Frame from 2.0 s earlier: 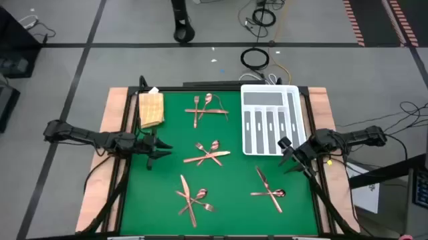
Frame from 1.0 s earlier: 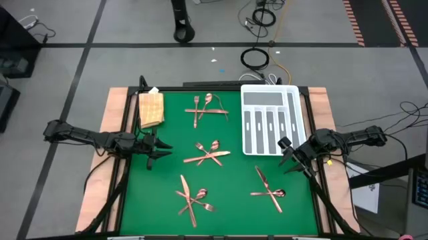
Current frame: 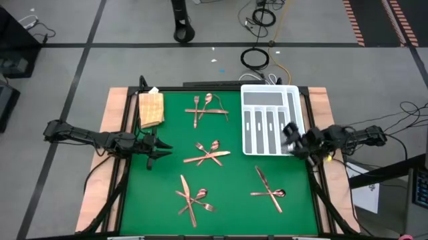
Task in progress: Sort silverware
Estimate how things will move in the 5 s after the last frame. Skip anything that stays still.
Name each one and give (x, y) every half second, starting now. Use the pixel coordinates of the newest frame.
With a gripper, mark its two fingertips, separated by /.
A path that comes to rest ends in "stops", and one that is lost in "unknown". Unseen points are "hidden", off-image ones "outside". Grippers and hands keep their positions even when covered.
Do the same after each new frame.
robot's left gripper: (173, 149)/(172, 154) (173, 146)/(173, 151) (159, 129)/(157, 133) (135, 111)/(131, 115) (125, 100)/(121, 105) (149, 97)/(150, 101) (149, 101)/(151, 105) (155, 108)/(157, 112) stops
robot's right gripper: (286, 147)/(282, 141) (284, 127)/(281, 122) (297, 110)/(295, 106) (287, 107)/(287, 101) (285, 98)/(286, 91) (269, 136)/(273, 127) (272, 181)/(276, 171) (264, 197)/(264, 186) (266, 197)/(265, 189) (263, 196)/(263, 195) (249, 176)/(249, 176)

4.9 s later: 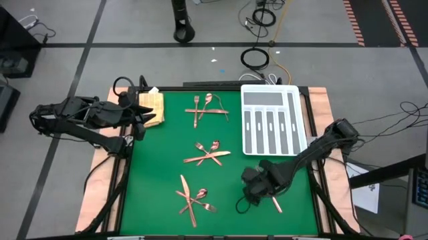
robot's right gripper: (252, 182)/(252, 182) (248, 144)/(248, 144) (246, 127)/(246, 127) (247, 128)/(248, 128) (241, 125)/(247, 123) (263, 159)/(270, 155) (262, 186)/(273, 182) (267, 196)/(277, 191) (273, 194)/(274, 193) (267, 191)/(267, 191) (267, 190)/(270, 188)

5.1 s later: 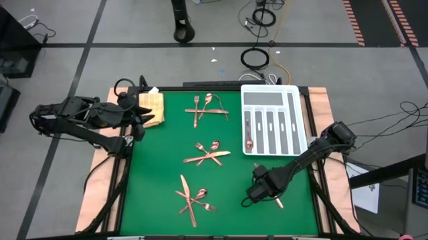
copper knife: (269, 186) (269, 186) (266, 186) (258, 184) (253, 184) (253, 184) (253, 183) (251, 182) (248, 179) stops
robot's left gripper: (153, 111)/(155, 116) (153, 111)/(155, 116) (153, 111)/(155, 116) (153, 111)/(155, 116) (156, 113)/(159, 118) (163, 118)/(165, 123) (161, 116)/(163, 122) (161, 114)/(163, 119) (185, 125)/(186, 131) (211, 143)/(211, 148) (224, 157)/(223, 159)
robot's right gripper: (265, 190)/(271, 187) (268, 191)/(275, 185) (269, 189)/(270, 189) (261, 186)/(261, 186) (259, 189)/(262, 186) (252, 184)/(257, 176) (253, 184)/(254, 183) (247, 178)/(247, 178) (244, 177)/(244, 177) (259, 180)/(260, 179) (258, 186)/(264, 181)

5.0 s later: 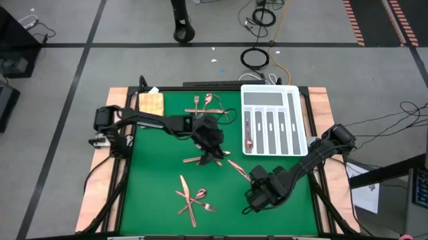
robot's left gripper: (224, 157)/(223, 159) (224, 162)/(224, 163) (225, 157)/(225, 157) (225, 157)/(224, 157) (223, 156)/(223, 157) (221, 156)/(221, 156) (222, 151)/(222, 152) stops
robot's right gripper: (258, 186)/(264, 181) (260, 190)/(266, 185) (263, 193)/(270, 189) (264, 195)/(265, 195) (259, 190)/(262, 188) (254, 187)/(262, 180) (251, 183)/(257, 175) (248, 181)/(253, 175) (250, 180)/(250, 179) (252, 182)/(252, 182) (249, 179)/(249, 179)

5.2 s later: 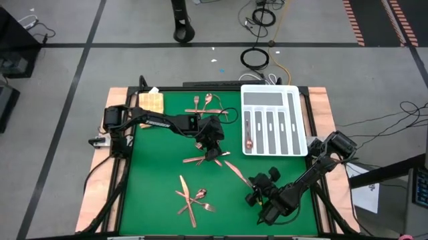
robot's right gripper: (249, 178)/(249, 178) (244, 187)/(248, 182) (245, 188)/(251, 181) (251, 186)/(256, 179) (253, 186)/(254, 184) (256, 184)/(256, 184) (256, 178)/(256, 178) (254, 186)/(258, 180) (257, 188)/(261, 181) (256, 188)/(259, 183) (259, 185)/(259, 184)

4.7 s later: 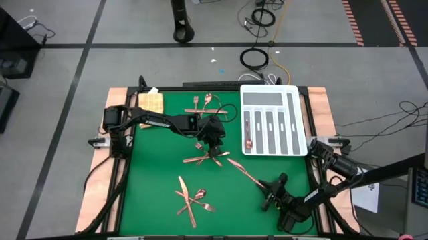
copper knife: (247, 174) (249, 174) (252, 171) (253, 170) (252, 170) (251, 171) (250, 171) (249, 171) (247, 169) (245, 164) (243, 154)
robot's right gripper: (258, 186)/(258, 185) (260, 184)/(261, 184) (259, 178)/(259, 178) (260, 177)/(261, 177) (254, 184)/(260, 177) (255, 182)/(259, 178) (257, 180)/(257, 179) (257, 178)/(258, 178) (256, 176)/(257, 176) (253, 171)/(253, 171) (251, 163)/(251, 163)

